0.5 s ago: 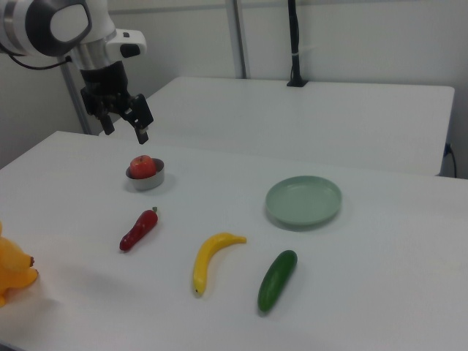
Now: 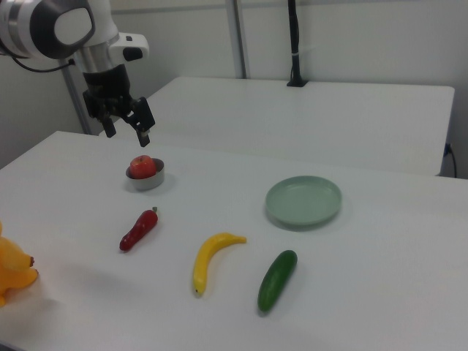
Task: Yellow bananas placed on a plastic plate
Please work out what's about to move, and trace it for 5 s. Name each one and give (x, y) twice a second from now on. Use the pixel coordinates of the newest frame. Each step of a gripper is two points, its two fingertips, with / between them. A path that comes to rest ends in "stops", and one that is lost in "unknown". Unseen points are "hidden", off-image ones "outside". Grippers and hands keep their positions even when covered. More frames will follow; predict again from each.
yellow banana: (209, 254) (209, 254) (209, 254) (209, 254) (209, 254) (210, 252) (211, 249) (212, 246) (234, 228) (262, 205) (291, 181)
gripper: (145, 145)/(114, 137) (149, 147)/(114, 143) (163, 163)/(128, 161) (205, 193)/(171, 187) (222, 227)/(190, 221) (223, 254)/(191, 250) (217, 263)/(199, 261) (213, 262)/(203, 260) (239, 222)/(230, 221) (289, 185)/(279, 182) (301, 181)/(292, 177)

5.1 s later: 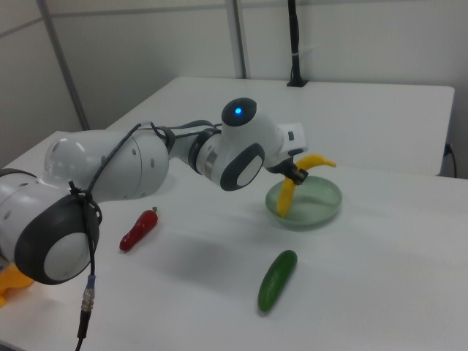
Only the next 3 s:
yellow banana: (297, 176) (298, 184) (299, 193) stops
gripper: (299, 182)/(291, 178) (297, 189)/(288, 183) (307, 197)/(282, 180) (288, 162)/(262, 146) (206, 137)/(178, 122) (133, 127)/(103, 114) (144, 130)/(110, 122)

